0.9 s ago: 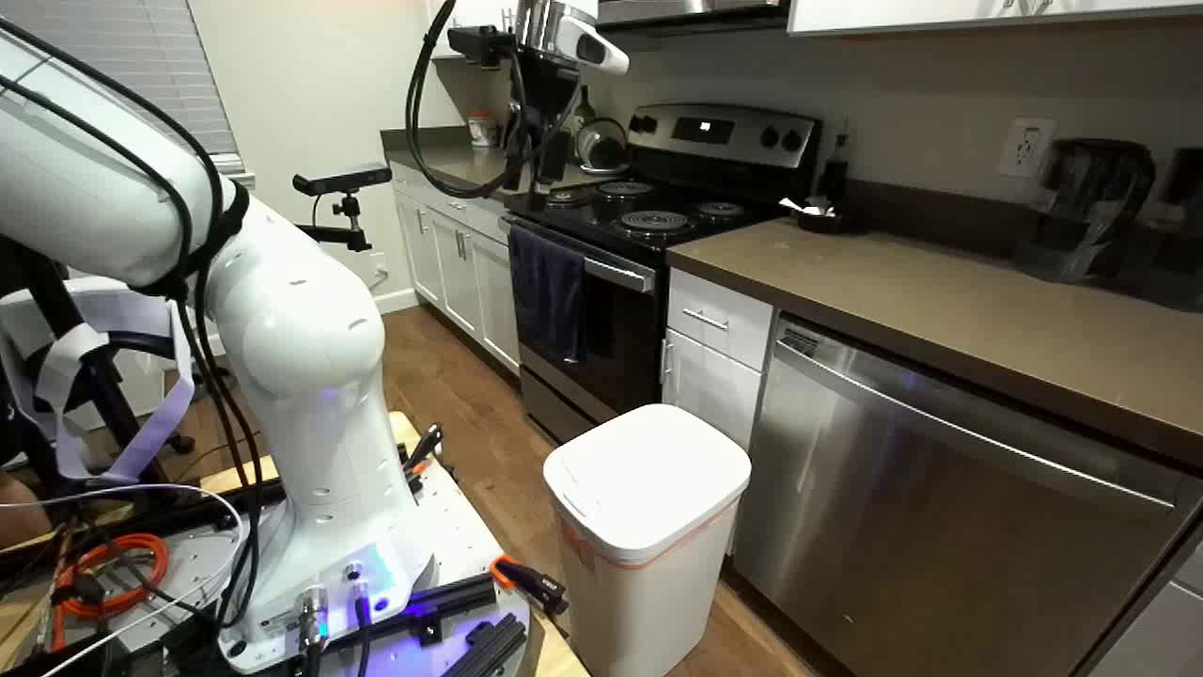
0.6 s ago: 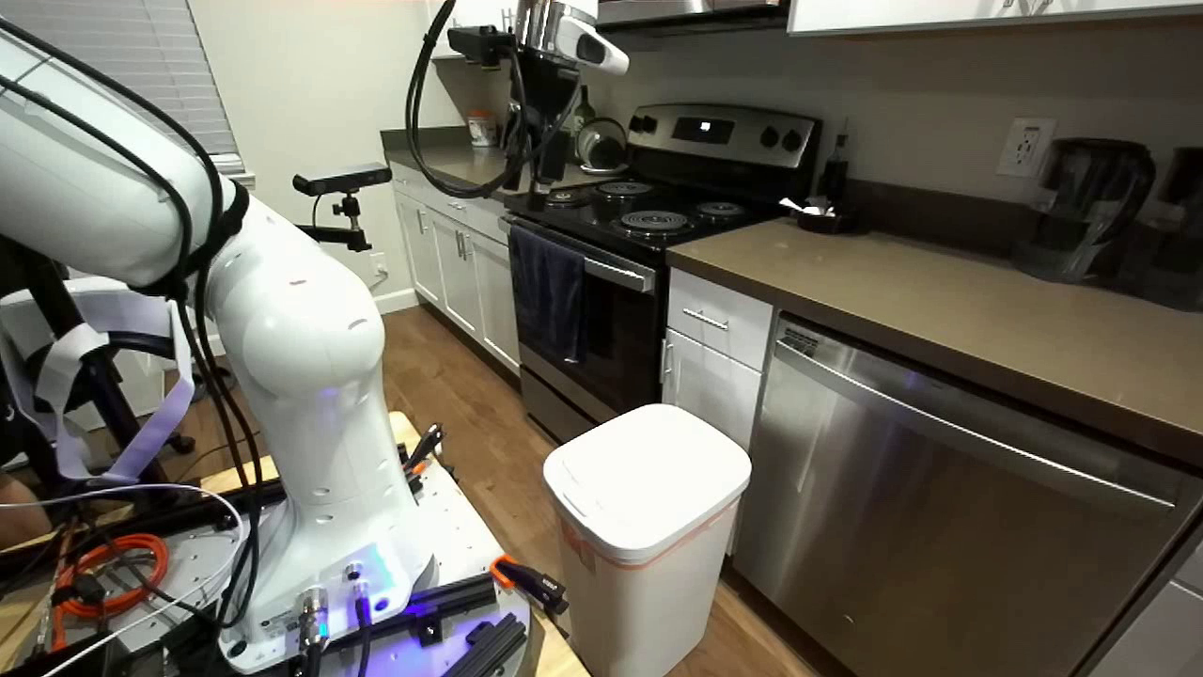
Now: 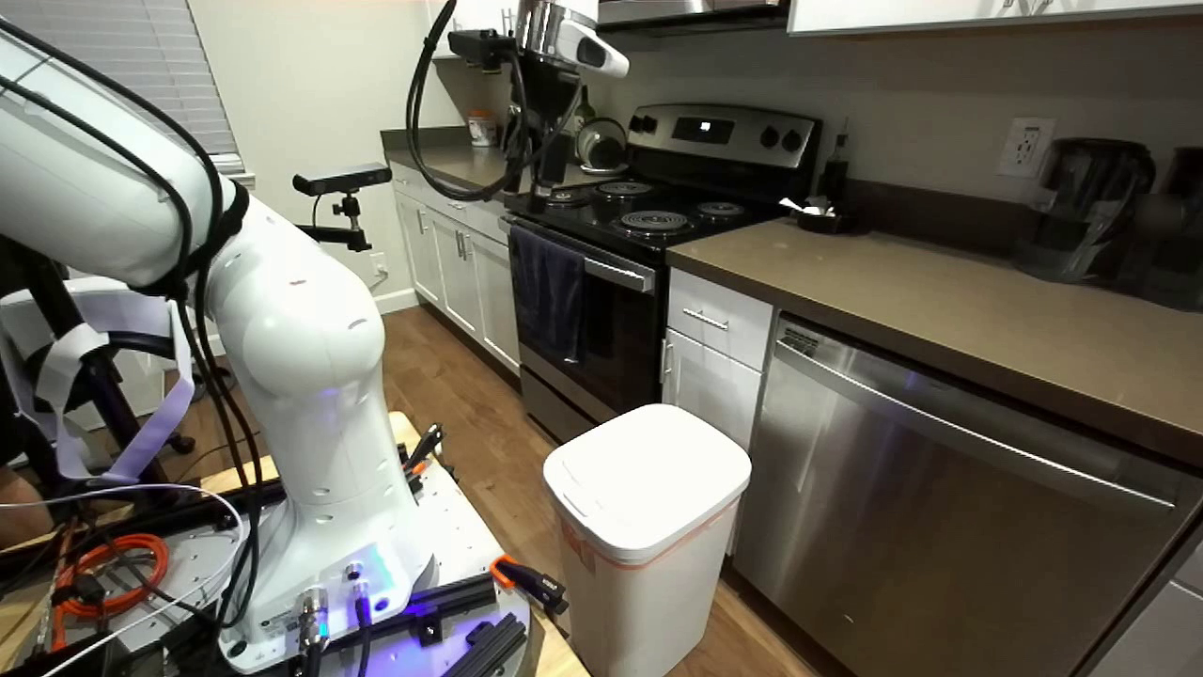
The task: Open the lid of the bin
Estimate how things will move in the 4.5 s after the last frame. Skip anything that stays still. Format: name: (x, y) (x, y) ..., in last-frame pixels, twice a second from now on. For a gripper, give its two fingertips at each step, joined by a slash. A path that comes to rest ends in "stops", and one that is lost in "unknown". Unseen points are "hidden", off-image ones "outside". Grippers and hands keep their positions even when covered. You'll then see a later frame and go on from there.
gripper: (534, 214)/(513, 194) (561, 274)/(533, 250) (597, 349)/(565, 321) (597, 416)/(565, 387) (574, 448)/(546, 422) (562, 462)/(542, 444) (573, 484)/(555, 469) (573, 495)/(572, 494) (574, 499)/(571, 498) (565, 477)/(563, 475)

